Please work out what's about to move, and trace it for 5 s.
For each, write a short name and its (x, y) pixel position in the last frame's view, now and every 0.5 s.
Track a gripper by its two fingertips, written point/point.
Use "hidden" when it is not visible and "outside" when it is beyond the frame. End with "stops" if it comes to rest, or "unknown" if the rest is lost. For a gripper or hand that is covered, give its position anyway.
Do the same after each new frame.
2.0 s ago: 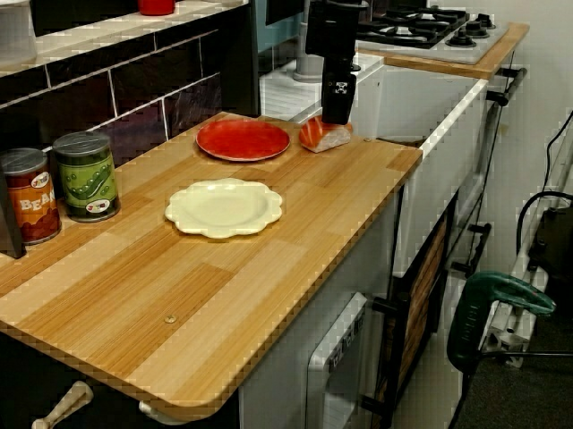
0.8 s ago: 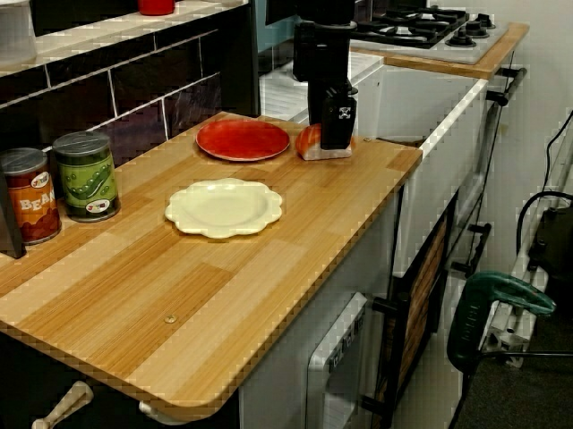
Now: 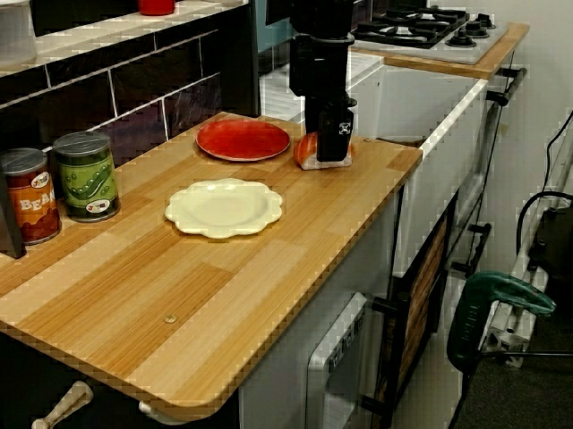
toy salmon sushi: (324, 150) (311, 112) (294, 130) (276, 162) (258, 184) (241, 193) (224, 202) stops
black robot gripper: (331, 160)/(318, 145) (316, 123)/(305, 108) (296, 141)/(292, 125) (276, 172)/(278, 155) (256, 194)/(262, 176) (239, 202)/(242, 184) (222, 210)/(223, 191) (233, 213)/(229, 193) (247, 200)/(242, 178) (263, 165)/(267, 138) (261, 148)/(268, 126)

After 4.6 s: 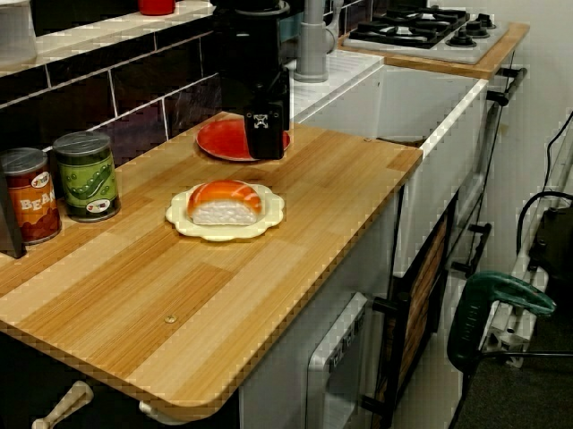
red round plate: (244, 140) (244, 140) (244, 140) (244, 140) (244, 140) (246, 143) (250, 147) (267, 155) (283, 163) (291, 167) (293, 168)
black robot gripper: (267, 158)/(272, 131) (259, 146)/(267, 125) (252, 133)/(262, 119) (254, 144)/(260, 136) (257, 154)/(259, 148) (261, 160)/(262, 154) (265, 165)/(267, 160) (284, 174)/(286, 169) (304, 183)/(305, 177) (308, 185)/(309, 178) (301, 181)/(303, 174)

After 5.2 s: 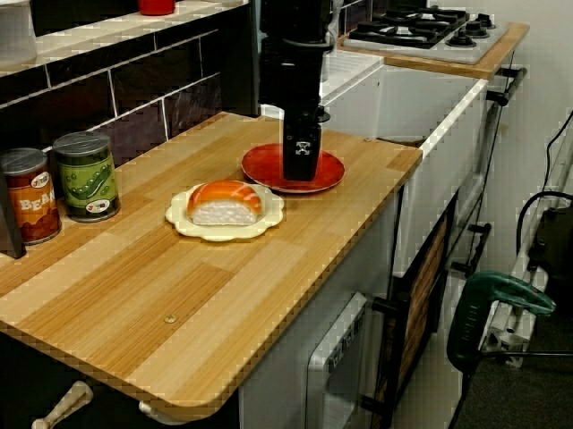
toy salmon sushi: (225, 204) (225, 204) (225, 204) (225, 202) (224, 195) (229, 183) (255, 156) (280, 128) (292, 135) (300, 150) (304, 160)
black robot gripper: (298, 180)/(301, 173) (277, 191)/(281, 179) (256, 203)/(262, 186) (240, 211)/(247, 191) (244, 209)/(248, 188) (253, 202)/(255, 181) (277, 175)/(283, 155) (301, 148)/(311, 129) (309, 152)/(321, 134) (315, 165)/(326, 146) (315, 168)/(327, 147)

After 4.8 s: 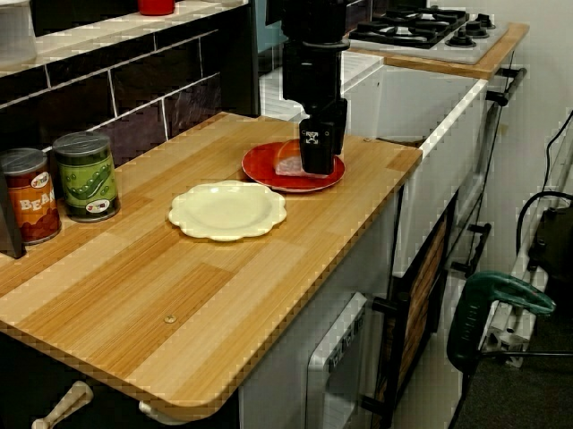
cream scalloped plate: (227, 211) (227, 211) (227, 211) (227, 211) (227, 211) (227, 211) (227, 211) (222, 212) (212, 215) (200, 219) (181, 228)
black robot gripper: (318, 173)/(329, 154) (312, 161)/(324, 138) (297, 163)/(310, 137) (268, 184)/(282, 156) (257, 190)/(265, 176) (250, 198)/(254, 192) (242, 210)/(247, 205) (225, 219)/(229, 214) (200, 226)/(205, 220) (177, 234)/(182, 227) (156, 249)/(163, 242)

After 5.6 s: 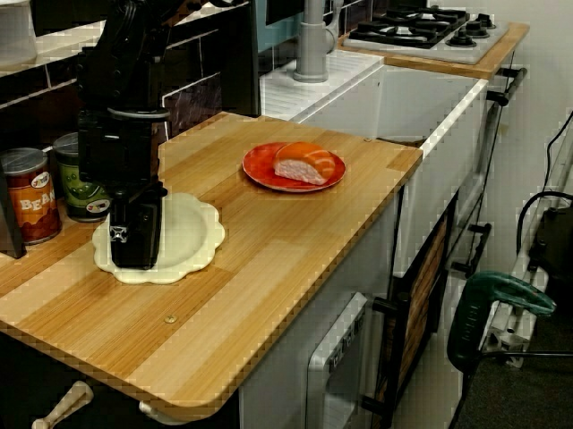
cream scalloped plate: (158, 239) (159, 246) (160, 253) stops
black robot gripper: (132, 267)/(139, 260) (128, 271)/(138, 258) (124, 275)/(137, 256) (158, 241)/(175, 218) (193, 208)/(212, 180) (229, 176)/(250, 145) (266, 152)/(288, 125) (292, 148)/(312, 123) (310, 159)/(327, 134) (306, 171)/(323, 145) (302, 184)/(320, 156)

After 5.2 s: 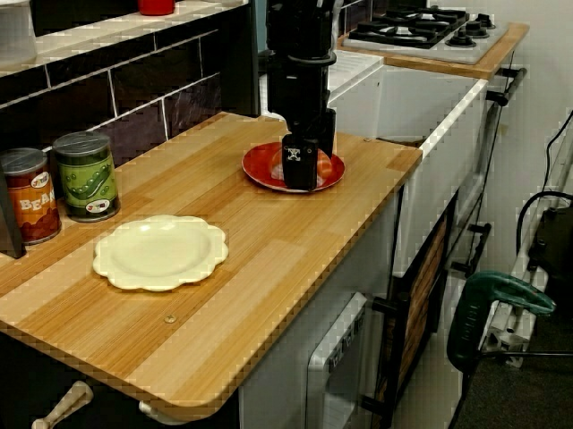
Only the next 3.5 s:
toy salmon sushi: (302, 165) (300, 164) (288, 164) (261, 168) (235, 173) (216, 196) (197, 219) (177, 243)
black robot gripper: (300, 189)/(319, 161) (304, 187)/(318, 164) (297, 189)/(308, 169) (272, 198)/(284, 177) (248, 206)/(261, 184) (229, 228)/(241, 204) (210, 249)/(221, 224) (192, 271)/(202, 244)

